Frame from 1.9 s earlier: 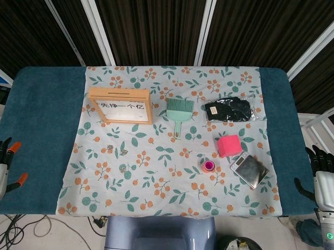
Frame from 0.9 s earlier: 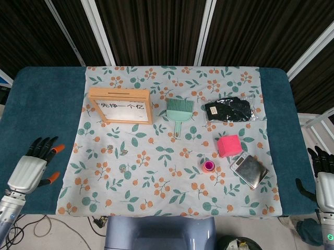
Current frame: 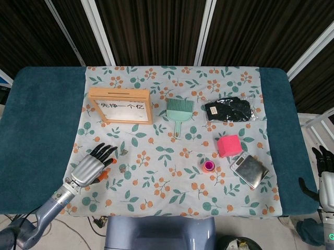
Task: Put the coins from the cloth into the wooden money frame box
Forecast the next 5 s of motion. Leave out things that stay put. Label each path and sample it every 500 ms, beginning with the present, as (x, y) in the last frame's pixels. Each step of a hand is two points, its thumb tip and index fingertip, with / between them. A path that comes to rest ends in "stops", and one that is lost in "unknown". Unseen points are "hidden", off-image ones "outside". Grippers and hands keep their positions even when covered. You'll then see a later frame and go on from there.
silver coin: (123, 170) (123, 170) (123, 170) (123, 170) (122, 170) (122, 171) (119, 168) (115, 155) (107, 119) (106, 89) (108, 83)
left robot hand: (106, 172)/(115, 161) (113, 174)/(121, 165) (116, 175)/(124, 167) (117, 176)/(125, 169) (118, 175)/(124, 169) (119, 174)/(124, 170) (117, 169)/(121, 166) (114, 156)/(117, 153) (106, 120)/(108, 117) (105, 90)/(106, 88) (107, 84)/(108, 82)

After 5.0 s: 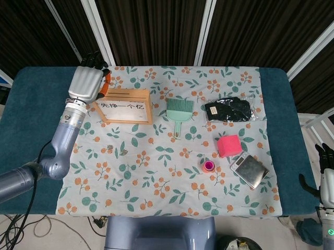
silver coin: (108, 83) (115, 86) (118, 90) (121, 92) (121, 92) (121, 93) (121, 94) (125, 111) (129, 117) stops
left robot hand: (107, 84)/(108, 82) (114, 87)/(115, 84) (117, 91)/(118, 88) (120, 93)/(121, 90) (121, 93)/(121, 91) (121, 94)/(121, 92) (122, 95)/(121, 92) (122, 96)/(122, 91) (118, 99)/(118, 93) (97, 115)/(98, 107) (92, 142)/(94, 133)

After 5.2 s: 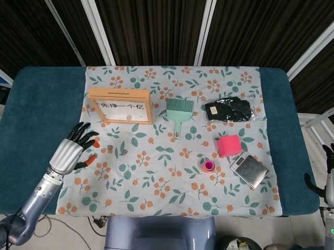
silver coin: (124, 152) (124, 152) (124, 152) (124, 152) (124, 152) (124, 152) (123, 153) (121, 153) (121, 150) (127, 140) (142, 118)
left robot hand: (94, 156)/(98, 146) (110, 157)/(114, 148) (115, 158)/(121, 149) (118, 158)/(125, 149) (120, 158)/(127, 150) (122, 157)/(126, 151) (121, 155)/(124, 152) (119, 154)/(121, 152) (120, 151)/(122, 148) (126, 140)/(129, 138) (141, 119)/(145, 117)

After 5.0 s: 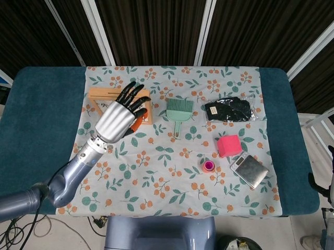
silver coin: (142, 118) (127, 83) (120, 82) (120, 89) stops
left robot hand: (141, 119)/(145, 117) (125, 83)/(129, 81) (118, 82)/(121, 80) (119, 89)/(121, 87) (120, 91)/(122, 89) stops

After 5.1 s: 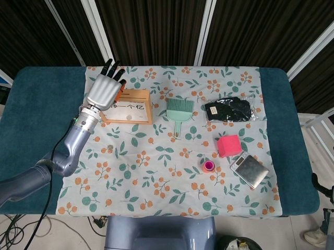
silver coin: (121, 91) (121, 91) (121, 91) (121, 92) (121, 92) (120, 92) (120, 92) (120, 93) (121, 98) (122, 114) (122, 117)
left robot hand: (120, 92)/(122, 89) (120, 92)/(122, 89) (120, 92)/(122, 89) (120, 92)/(122, 90) (120, 93)/(122, 90) (119, 93)/(121, 91) (119, 93)/(121, 91) (119, 92)/(122, 90) (120, 93)/(122, 88) (121, 90)/(124, 85) (101, 121)/(104, 111)

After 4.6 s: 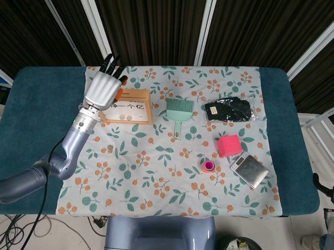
left robot hand: (122, 90)/(125, 84) (96, 129)/(99, 117) (90, 155)/(93, 141) (94, 157)/(98, 146) (100, 153)/(104, 144) (107, 151)/(111, 143) (109, 151)/(112, 144) (108, 151)/(111, 145) (108, 150)/(110, 146) (106, 150)/(108, 145) (104, 149)/(107, 145)

